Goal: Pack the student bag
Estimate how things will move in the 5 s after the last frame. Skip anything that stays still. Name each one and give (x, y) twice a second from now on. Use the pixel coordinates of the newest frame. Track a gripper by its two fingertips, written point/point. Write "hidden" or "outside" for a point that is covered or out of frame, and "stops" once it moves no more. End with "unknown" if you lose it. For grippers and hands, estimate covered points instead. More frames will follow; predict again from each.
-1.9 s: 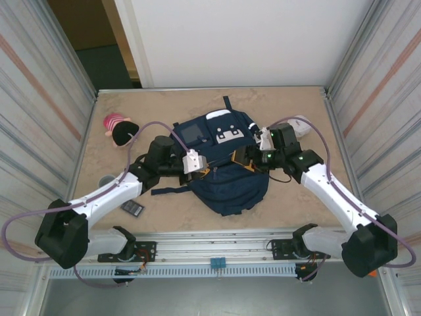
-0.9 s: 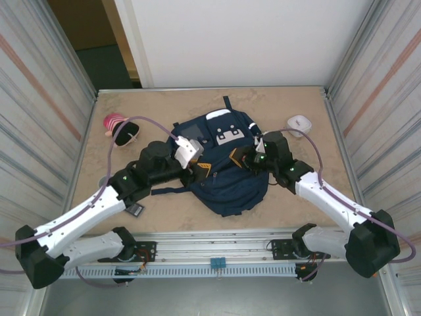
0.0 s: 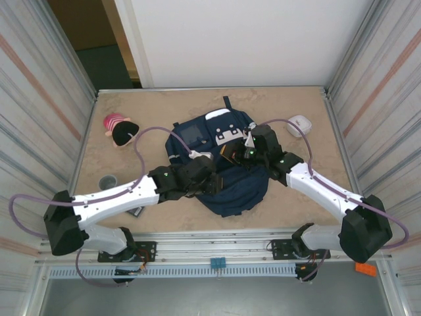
small dark calculator: (132, 208) (132, 208) (132, 208) (132, 208) (132, 208) (132, 208) (132, 208) (132, 208) (136, 204) (142, 198) (147, 192)
robot's left gripper: (208, 181)/(219, 181) (214, 181)/(215, 181) (201, 179)/(202, 179) (207, 176)/(208, 176) (204, 172)/(204, 172) (200, 161)/(202, 161) (170, 162)/(185, 160) (139, 185)/(154, 170) (130, 203)/(145, 186) (138, 203)/(152, 189) (150, 186)/(166, 173)
robot's right gripper: (221, 153)/(222, 153) (222, 154)/(223, 155) (235, 150)/(237, 153) (225, 157)/(231, 164) (228, 154)/(229, 155) (229, 149)/(229, 150) (220, 147)/(220, 148) (220, 152)/(231, 161) (227, 162)/(240, 167) (226, 160)/(239, 164) (226, 157)/(239, 161)

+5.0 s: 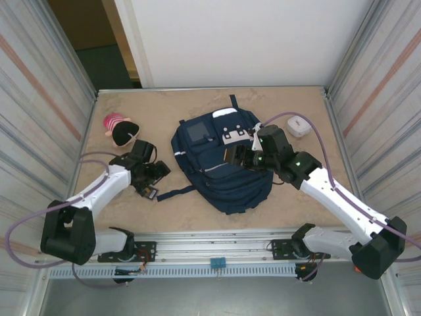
small dark calculator: (147, 192) (147, 192) (147, 192) (147, 194) (156, 184) (167, 180) (177, 177) (184, 170) (246, 143) (265, 147) (270, 153)
robot's left gripper: (150, 186)/(166, 173) (140, 196)/(152, 180) (140, 199)/(149, 183) (142, 198)/(149, 187) (153, 189)/(158, 177) (171, 184)/(175, 171) (176, 180)/(179, 168) (175, 178)/(181, 159) (190, 152)/(209, 153) (224, 161)/(234, 182) (229, 155)/(234, 163)
robot's right gripper: (226, 156)/(238, 161) (222, 157)/(235, 161) (222, 158)/(235, 161) (225, 158)/(238, 161) (203, 169)/(215, 169) (181, 184)/(191, 184) (178, 182)/(183, 182) (188, 176)/(190, 176) (250, 147)/(251, 148) (272, 154)/(273, 155) (274, 159)/(275, 160)

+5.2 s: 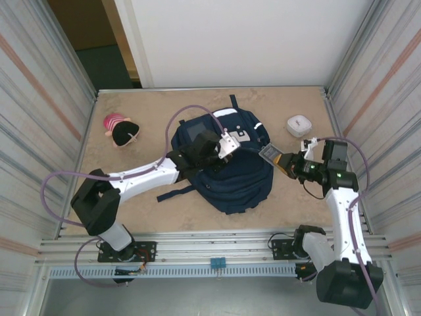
small dark calculator: (271, 155) (241, 171) (231, 165) (233, 161) (231, 159) (228, 157) hidden hidden hidden hidden hidden
robot's left gripper: (229, 149)/(229, 150) (230, 146)/(230, 147) (229, 144)/(230, 145) (228, 143)/(229, 144) (229, 144)/(230, 145) (228, 145)/(229, 146) (227, 144)/(229, 146) (231, 154)/(233, 157) (214, 155)/(221, 166) (194, 164)/(203, 172) (206, 174)/(206, 175)
robot's right gripper: (274, 161)/(275, 163) (245, 176)/(246, 178) (234, 161)/(238, 167) (245, 164)/(250, 169) (232, 168)/(234, 169) (232, 156)/(233, 157) (245, 152)/(252, 160) (240, 146)/(245, 156) (239, 152)/(240, 153) stops

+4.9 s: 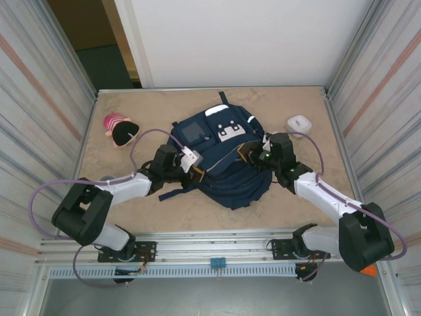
robot's left gripper: (204, 173)/(204, 174) (205, 178)/(206, 178) (190, 164)/(200, 176) (193, 164)/(201, 176) (200, 160)/(205, 176) (196, 158)/(199, 171) (201, 169)/(202, 173) (204, 176)/(204, 176) (208, 181)/(208, 181) (216, 185)/(216, 186) (205, 164)/(209, 182)
robot's right gripper: (238, 150)/(239, 151) (228, 161)/(233, 168) (227, 161)/(228, 162) (227, 157)/(228, 158) (227, 158)/(228, 159) (227, 158)/(227, 158) (227, 158)/(227, 158) (224, 157)/(227, 161) (223, 165)/(224, 165) stops

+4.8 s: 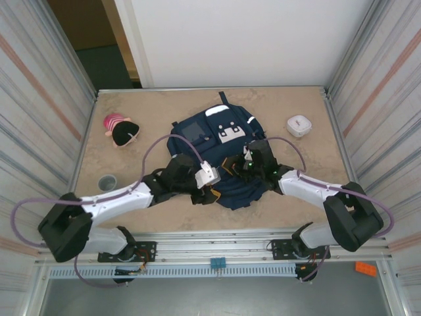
robot's left gripper: (216, 181)/(220, 193) (208, 164)/(208, 183) (215, 169)/(215, 172) (220, 175)/(221, 177) (217, 176)/(217, 178) (216, 176)/(217, 178) (216, 177)/(217, 178) (216, 176)/(217, 178) (214, 175)/(215, 176) (189, 163)/(201, 163) (196, 187)/(202, 175)
robot's right gripper: (223, 165)/(223, 166) (225, 163)/(225, 163) (227, 163)/(227, 163) (231, 163)/(232, 164) (240, 159)/(248, 160) (231, 183)/(241, 179) (223, 182)/(228, 179) (223, 182)/(223, 181) (238, 176)/(238, 176) (237, 182)/(237, 181) (235, 183)/(236, 183)

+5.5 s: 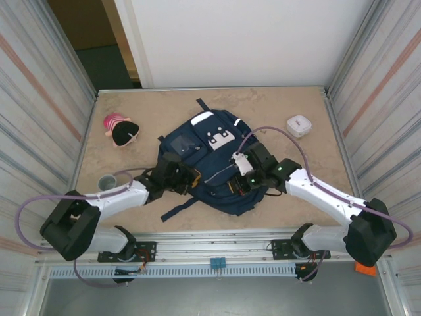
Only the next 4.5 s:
navy blue backpack: (216, 161) (214, 155) (214, 152) (214, 153) (211, 154) (207, 155) stops
robot's left gripper: (198, 176)/(199, 174) (187, 159)/(189, 157) (181, 167)/(188, 156) (193, 172)/(196, 163) (196, 170)/(196, 170) (182, 168)/(182, 167) (176, 154)/(186, 150) (214, 158)/(218, 173) (221, 166)/(221, 167) (218, 167)/(218, 168)
robot's right gripper: (231, 188)/(231, 187) (212, 185)/(212, 185) (208, 181)/(208, 181) (206, 182)/(207, 182) (207, 182)/(208, 182) (229, 174)/(229, 174) (226, 175)/(226, 175) (226, 175)/(227, 175) (230, 174)/(230, 174) (243, 167)/(243, 167)

